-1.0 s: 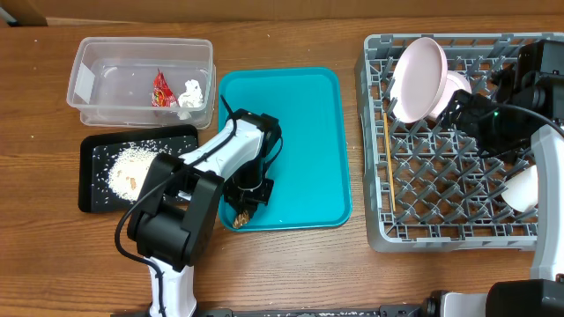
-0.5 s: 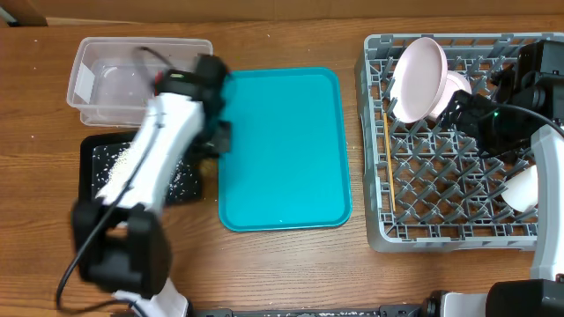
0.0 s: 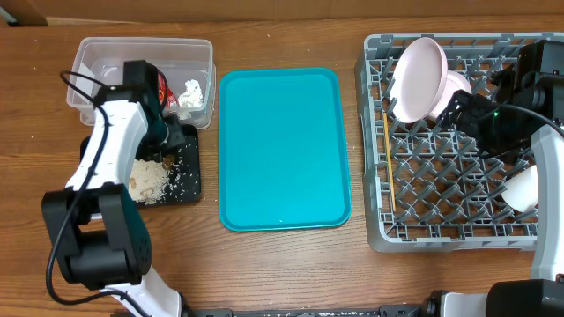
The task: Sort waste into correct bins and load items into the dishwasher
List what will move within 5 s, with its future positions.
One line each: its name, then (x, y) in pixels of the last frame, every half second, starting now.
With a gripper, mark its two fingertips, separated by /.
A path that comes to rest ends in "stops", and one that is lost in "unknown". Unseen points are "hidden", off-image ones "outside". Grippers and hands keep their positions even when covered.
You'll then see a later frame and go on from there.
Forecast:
brown food scrap: (168, 159) (179, 167) (191, 170) (191, 170) (191, 170) hidden (191, 170) (191, 170) (191, 170) (191, 170) hidden
robot's left gripper: (167, 152)/(171, 151) (163, 161)/(174, 157) (160, 165)/(175, 159) (167, 135)/(203, 123) (162, 174)/(204, 162) (157, 170)/(209, 165) (149, 194)/(201, 183) (150, 193)/(202, 182) (153, 192)/(204, 181) (156, 191)/(207, 180) (162, 191)/(211, 180)
robot's right gripper: (438, 121)/(480, 144) (437, 122)/(480, 145) (438, 120)/(480, 142) (357, 113)/(399, 113) (372, 133)/(416, 140) (392, 131)/(438, 138) (430, 149)/(485, 156) (429, 151)/(483, 158) (431, 142)/(486, 148) (418, 152)/(468, 151) (412, 171)/(460, 166)

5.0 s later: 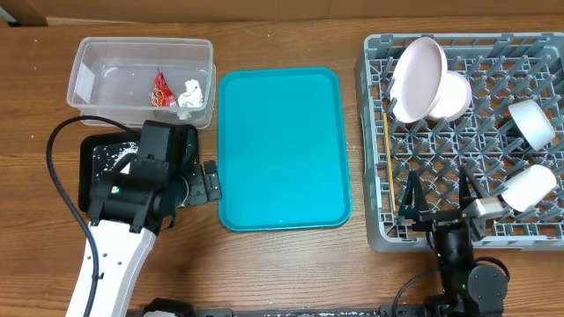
robot's left gripper: (162, 191)/(211, 180) (168, 192)/(215, 183) (171, 195)/(218, 186) (171, 194)/(217, 186) (151, 146)/(200, 134) (146, 180)/(190, 169) (150, 176)/(199, 176) (164, 186)/(210, 188) stops
robot's right gripper: (412, 171)/(460, 166) (399, 180)/(445, 175) stops

